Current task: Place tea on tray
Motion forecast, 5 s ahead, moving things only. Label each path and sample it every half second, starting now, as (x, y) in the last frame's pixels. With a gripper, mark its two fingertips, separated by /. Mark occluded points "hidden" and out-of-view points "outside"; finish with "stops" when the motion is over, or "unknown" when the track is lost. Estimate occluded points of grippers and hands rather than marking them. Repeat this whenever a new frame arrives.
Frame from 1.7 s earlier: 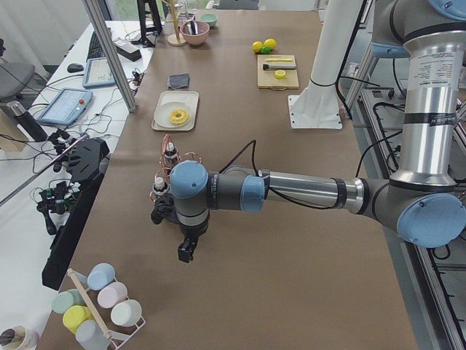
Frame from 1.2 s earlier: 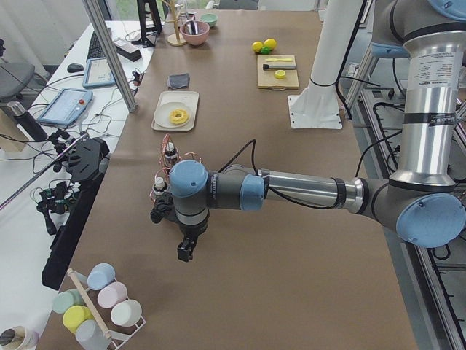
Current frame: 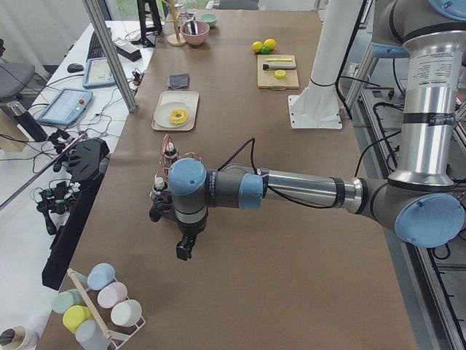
robot's left gripper: (188, 256)/(201, 231) (188, 256)/(200, 231) (188, 256)/(200, 231) (187, 255)/(199, 230) (186, 255)/(199, 230) (186, 254)/(199, 229) (185, 234)/(198, 212) (181, 196)/(197, 177) (184, 181)/(197, 162) (197, 176)/(206, 157) (202, 174)/(208, 156)

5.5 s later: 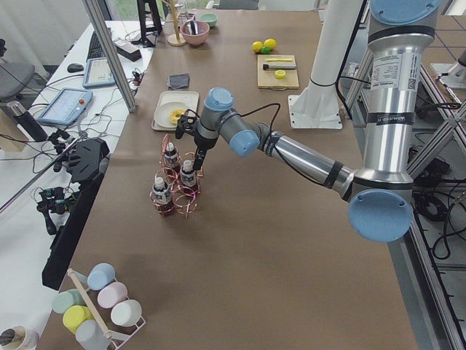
dark tea bottle with white cap: (189, 180) (189, 180) (189, 180) (189, 180) (189, 179) (189, 175) (193, 168) (197, 161) (205, 147) (219, 125) (228, 107)
robot's left gripper: (195, 170)/(200, 151) (186, 170)/(192, 153) (186, 172)/(192, 155) (186, 173)/(192, 157) (188, 169)/(190, 163) (186, 164)/(188, 157) (181, 158)/(184, 151) (186, 149)/(190, 142) (209, 136)/(211, 129) (220, 116)/(221, 110) (228, 88)/(229, 83)

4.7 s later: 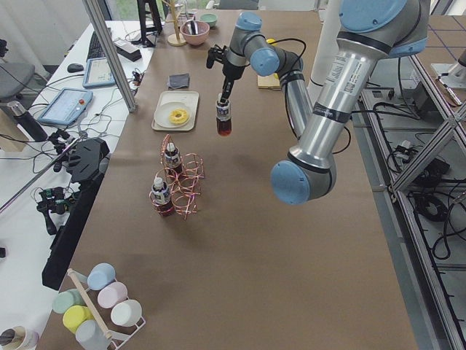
dark tea bottle with white cap: (224, 117) (231, 101) (236, 92) (237, 94) (237, 96) stops
robot's left gripper: (222, 103)/(223, 98) (231, 81)/(232, 77) (236, 78)/(237, 75) (237, 81)/(237, 78) (236, 83)/(237, 79) (236, 83)/(237, 80) (236, 85)/(237, 81) (237, 83)/(239, 72) (232, 81)/(235, 69) (225, 98)/(231, 85) (216, 119)/(223, 105)

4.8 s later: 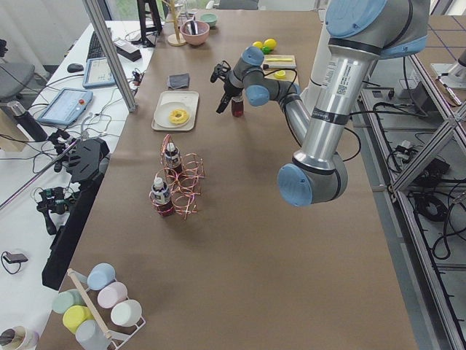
robot's left gripper: (218, 112)/(225, 99) (212, 139)/(222, 126) (203, 179)/(217, 163) (194, 212)/(209, 193) (193, 227)/(207, 206) (193, 249)/(207, 226) (194, 255)/(207, 231) (195, 258)/(207, 234) stops
robot's right gripper: outside outside outside outside (213, 12)/(211, 6) (213, 34)/(211, 27) (219, 56)/(219, 49) (228, 70)/(229, 61) (233, 78)/(233, 68) (233, 83)/(233, 72) (231, 86)/(231, 76)

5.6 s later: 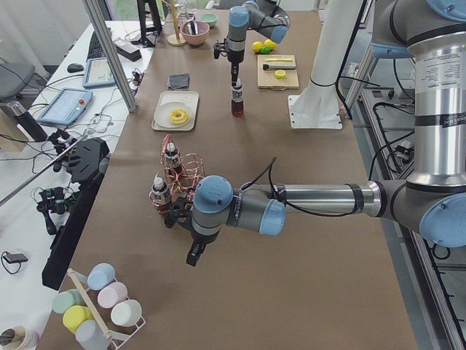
dark tea bottle with white cap: (237, 99) (237, 99) (237, 99) (237, 99) (237, 99) (233, 94) (224, 81) (204, 76) (182, 71) (180, 75) (179, 79)
robot's left gripper: (194, 260)/(207, 235) (194, 259)/(207, 235) (194, 259)/(207, 235) (194, 259)/(207, 234) (194, 259)/(207, 234) (194, 259)/(206, 234) (193, 258)/(206, 234) (191, 255)/(205, 231) (188, 253)/(202, 229) (186, 252)/(200, 228) (183, 251)/(197, 227)
robot's right gripper: (232, 84)/(232, 79) (231, 85)/(231, 78) (232, 84)/(232, 77) (233, 83)/(234, 77) (233, 83)/(234, 77) (233, 80)/(233, 76) (220, 65)/(221, 61) (196, 54)/(197, 50) (173, 54)/(175, 50) (169, 58)/(171, 55) (173, 66)/(175, 62)

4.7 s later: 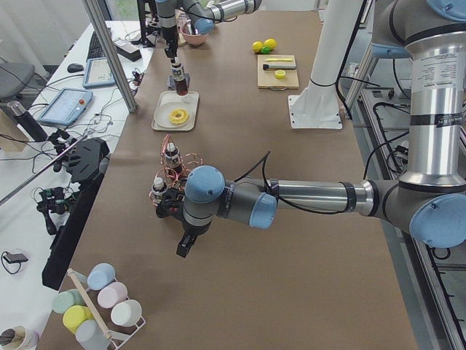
robot's right gripper: (171, 62)/(173, 58) (173, 66)/(174, 63) (171, 68)/(173, 65) (171, 69)/(172, 65) (170, 70)/(172, 61) (184, 55)/(187, 44) (210, 41)/(210, 30) (217, 22)/(214, 11) (224, 2)/outside outside outside

